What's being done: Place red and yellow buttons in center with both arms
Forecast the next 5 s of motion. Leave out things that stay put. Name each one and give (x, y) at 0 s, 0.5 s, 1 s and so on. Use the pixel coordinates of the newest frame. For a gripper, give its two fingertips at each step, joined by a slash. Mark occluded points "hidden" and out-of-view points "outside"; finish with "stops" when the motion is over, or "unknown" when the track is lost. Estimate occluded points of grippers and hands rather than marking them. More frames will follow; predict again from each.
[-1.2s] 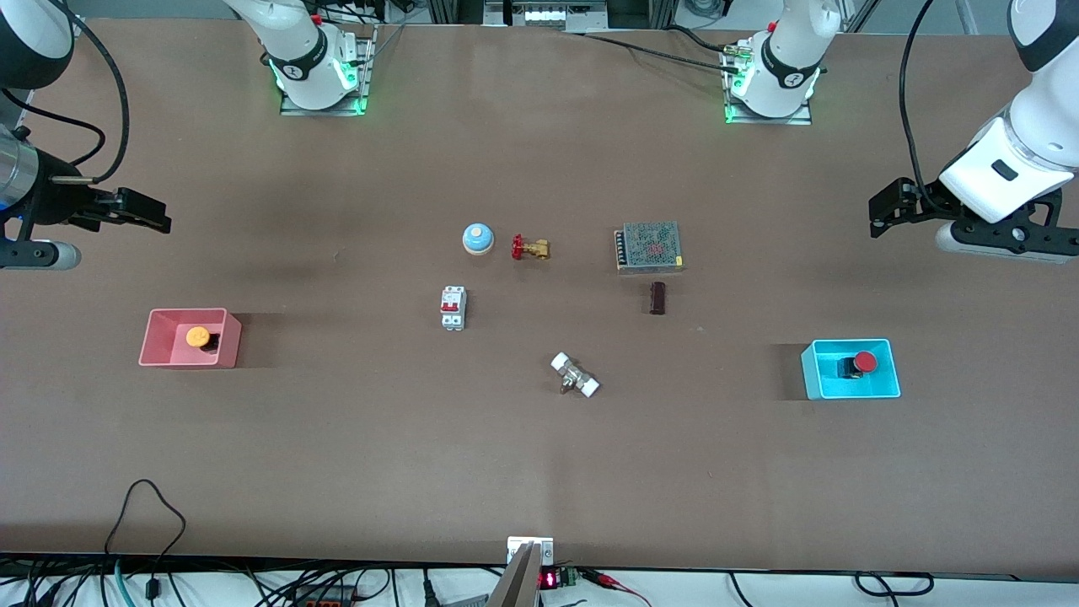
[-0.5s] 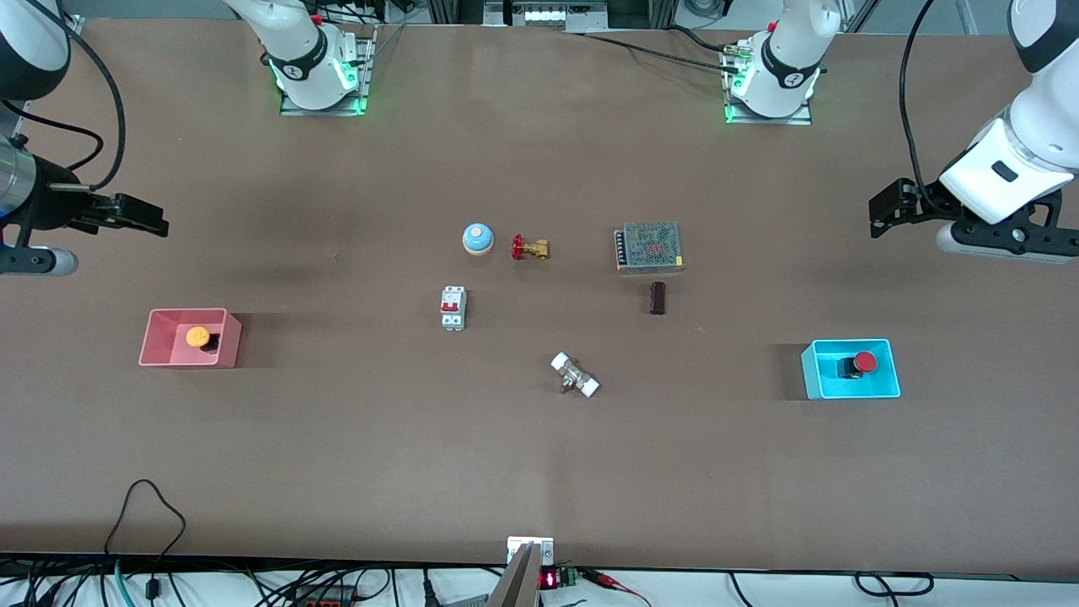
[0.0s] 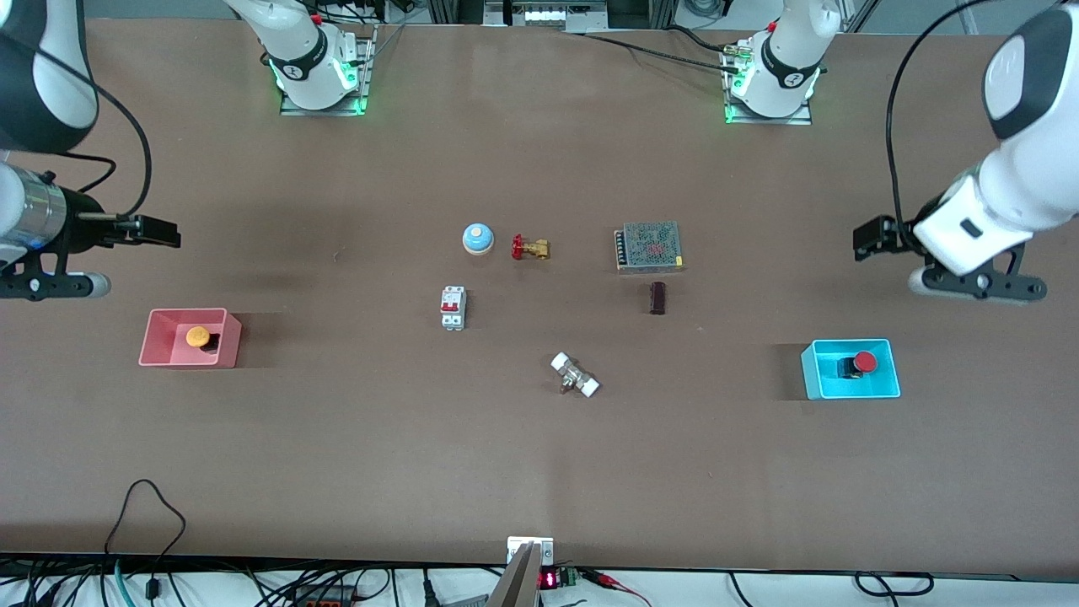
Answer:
yellow push button: (202, 339) (202, 339) (202, 339) (202, 339) (202, 339) (202, 339) (199, 339) (197, 339) (194, 339) (176, 318) (234, 302)
robot's left gripper: (859, 255)/(923, 262) (881, 341)/(938, 341) (852, 369)/(902, 368) (834, 366)/(877, 365) (844, 367)/(861, 366) (862, 364)/(881, 365) (719, 349)/(738, 348) (661, 366)/(678, 365) (645, 368)/(669, 366) (636, 371)/(681, 367) (682, 363)/(736, 363)
robot's right gripper: (114, 242)/(175, 241) (124, 301)/(179, 302) (136, 334)/(189, 334) (147, 344)/(198, 341) (153, 347)/(203, 344) (158, 347)/(207, 343) (167, 344)/(215, 340) (176, 344)/(216, 340) (190, 344)/(208, 342) (161, 329)/(181, 326) (228, 295)/(247, 293)

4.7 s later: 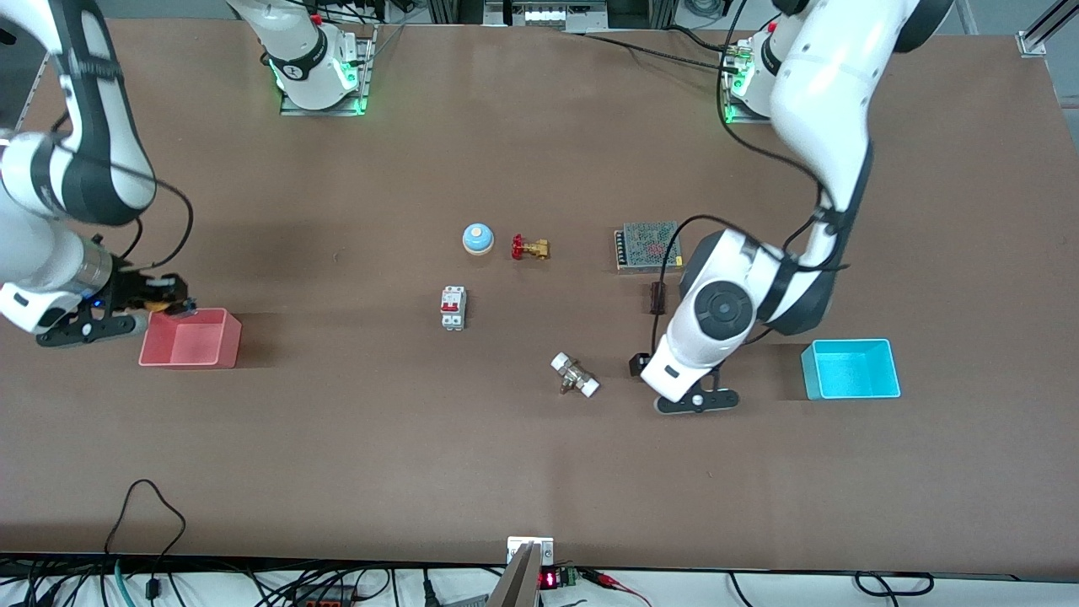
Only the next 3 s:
yellow push button: (164, 302) (284, 302) (321, 307) (332, 314) (342, 320) stops
robot's left gripper: (643, 373)/(691, 368) (732, 357)/(791, 361) (836, 302)/(903, 315) (855, 286)/(921, 298) (870, 275)/(938, 285) (881, 251)/(952, 260) (887, 249)/(956, 254)
robot's right gripper: (161, 307)/(182, 304) (285, 299)/(304, 297) (325, 319)/(342, 318) (325, 323)/(346, 322) (307, 327)/(352, 325) (216, 311)/(268, 316) (101, 213)/(165, 225)

